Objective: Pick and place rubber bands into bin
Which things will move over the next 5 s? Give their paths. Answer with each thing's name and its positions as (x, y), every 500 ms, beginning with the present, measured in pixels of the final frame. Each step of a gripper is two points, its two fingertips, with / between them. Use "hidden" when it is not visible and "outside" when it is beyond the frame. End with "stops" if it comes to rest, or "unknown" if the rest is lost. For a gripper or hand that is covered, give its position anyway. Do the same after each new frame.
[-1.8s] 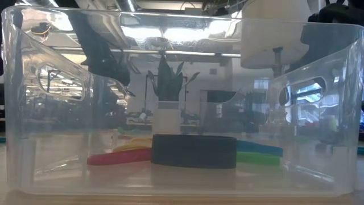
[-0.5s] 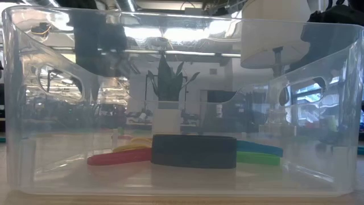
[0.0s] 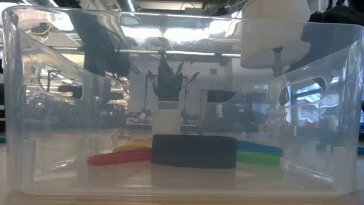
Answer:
thin red rubber band: (125, 137) (125, 137) (123, 134) (133, 99) (144, 90) (157, 98) (169, 105) (160, 115) (149, 135) (147, 139) (147, 138)
robot's left gripper: (85, 118)/(93, 119) (80, 128)/(86, 130) (82, 118)/(82, 118) (112, 75)/(112, 75) (156, 10)/(156, 10) outside (166, 76)/(166, 76) (155, 90)/(159, 86) (147, 75)/(149, 69) (166, 41)/(166, 41) (168, 40)/(168, 40)
robot's right gripper: (287, 73)/(287, 74) (287, 73)/(287, 74) (287, 73)/(287, 74) (287, 74)/(287, 74) (290, 79)/(290, 80) (294, 82)/(294, 83) (294, 82)/(294, 82) (295, 82)/(294, 82) (295, 82)/(294, 82) (295, 82)/(294, 82) (290, 73)/(290, 74)

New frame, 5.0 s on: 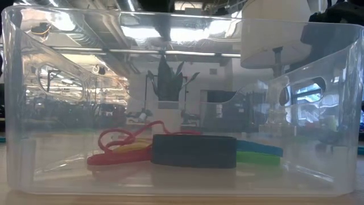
teal rubber band: hidden hidden hidden hidden hidden hidden hidden hidden hidden (150, 78) (132, 130)
robot's left gripper: (168, 40)/(168, 40) (126, 64)/(126, 64) (99, 65)/(99, 64) (101, 61)/(101, 61) (91, 65)/(91, 65) stops
robot's right gripper: (290, 73)/(290, 74) (279, 64)/(279, 65) (233, 78)/(233, 78) (213, 113)/(219, 114) (214, 132)/(227, 131) (224, 141)/(225, 140) (239, 87)/(239, 87) (251, 34)/(251, 34) outside (153, 57)/(153, 57) (134, 80)/(140, 83)

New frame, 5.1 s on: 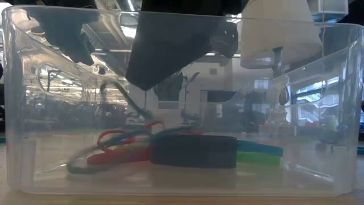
teal rubber band: (130, 137) (130, 165) stops
robot's left gripper: (91, 63)/(91, 63) (92, 62)/(92, 62) (95, 59)/(95, 59) (90, 57)/(90, 57) (70, 56)/(70, 56) outside outside outside outside outside outside
robot's right gripper: (135, 80)/(143, 85) (181, 64)/(189, 71) (215, 60)/(215, 60) (273, 56)/(273, 57) (293, 77)/(293, 77) (296, 70)/(296, 70) (299, 69)/(299, 70) (296, 65)/(296, 65) (290, 55)/(290, 56) (300, 59)/(299, 60) (307, 70)/(307, 70)

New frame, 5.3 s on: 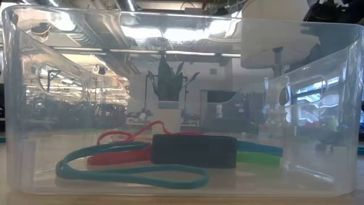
blue rubber band: (362, 150) (362, 150) (362, 150) (362, 150) (362, 150) (362, 150) (361, 151) (361, 151) (320, 90) (242, 43) (151, 80)
robot's left gripper: outside (268, 57)/(268, 57) (285, 112)/(296, 106) (254, 88)/(280, 69) (166, 34)/(166, 34) (119, 56)/(119, 56) (103, 54)/(103, 54) (102, 53)/(102, 53) (96, 56)/(96, 56) stops
robot's right gripper: (308, 72)/(308, 72) (309, 72)/(308, 73) (309, 73)/(308, 73) (309, 73)/(309, 73) (303, 79)/(303, 79) (299, 98)/(299, 98) (349, 133)/(352, 132) outside (339, 99)/(339, 99) outside (148, 65)/(148, 65)

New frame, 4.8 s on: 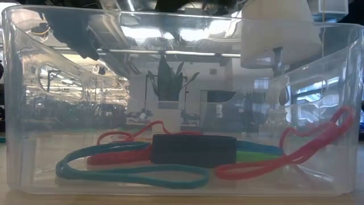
blue rubber band: (175, 48) (148, 109) (143, 137) (142, 142) stops
yellow rubber band: hidden hidden hidden hidden hidden hidden hidden hidden hidden (152, 56) (179, 27)
robot's left gripper: (97, 57)/(97, 57) (96, 56)/(96, 56) (96, 56)/(96, 56) (99, 59)/(99, 59) (106, 66)/(106, 66) (110, 97)/(112, 98) (109, 123)/(113, 124) (111, 132)/(112, 132) (108, 100)/(108, 100) (135, 45)/(135, 45) (173, 3)/(173, 3)
robot's right gripper: (159, 16)/(159, 16) (132, 84)/(136, 85) (132, 79)/(148, 88) (190, 27)/(192, 31) (215, 53)/(215, 53) (241, 65)/(241, 66) (239, 68)/(239, 68) (238, 68)/(239, 69) (259, 83)/(259, 84) (299, 80)/(298, 80) (346, 89)/(346, 89)

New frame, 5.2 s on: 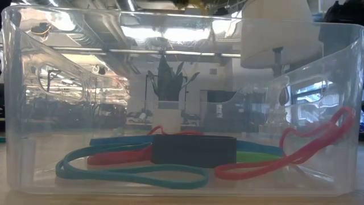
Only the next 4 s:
yellow rubber band: (192, 13) (217, 79) (228, 132) (226, 140) stops
robot's left gripper: (185, 6)/(185, 6) (221, 64)/(221, 64) (215, 77)/(220, 69) (199, 31)/(200, 27) (160, 31)/(160, 31) (115, 37)/(115, 37) (100, 37)/(100, 37) stops
robot's right gripper: (352, 88)/(352, 88) (353, 83)/(352, 83) (353, 83)/(352, 83) (352, 82)/(352, 83) (327, 72)/(326, 72) outside outside outside outside

